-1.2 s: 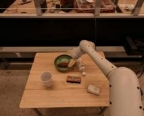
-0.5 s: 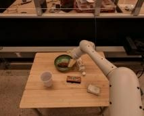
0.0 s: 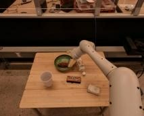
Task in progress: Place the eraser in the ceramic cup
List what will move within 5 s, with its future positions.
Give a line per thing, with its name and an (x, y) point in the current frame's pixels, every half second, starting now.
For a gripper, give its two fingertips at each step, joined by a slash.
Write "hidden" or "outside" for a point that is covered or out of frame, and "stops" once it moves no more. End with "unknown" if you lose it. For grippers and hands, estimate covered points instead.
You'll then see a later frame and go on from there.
black eraser with orange label: (74, 79) (74, 79) (74, 79) (74, 79) (74, 79) (74, 79) (74, 79) (74, 79) (74, 79) (74, 79) (71, 77)
robot's right gripper: (68, 65)/(66, 53) (68, 65)/(66, 53) (68, 65)/(66, 53) (68, 65)/(66, 53) (69, 69)/(68, 56) (71, 79)/(72, 65) (71, 80)/(72, 65) (72, 82)/(72, 69) (73, 82)/(72, 70) (73, 79)/(73, 72) (70, 75)/(70, 74)

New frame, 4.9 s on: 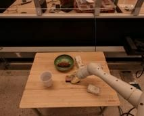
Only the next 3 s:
black eraser with orange label: (73, 79) (66, 72) (59, 72) (53, 72) (48, 73) (47, 75) (46, 77)
robot's right gripper: (71, 76)/(71, 75) (65, 70)/(65, 69) (55, 65)/(55, 65) (48, 65)/(48, 64) (46, 72)/(45, 72) (44, 75)/(43, 72) (45, 82)/(42, 70)

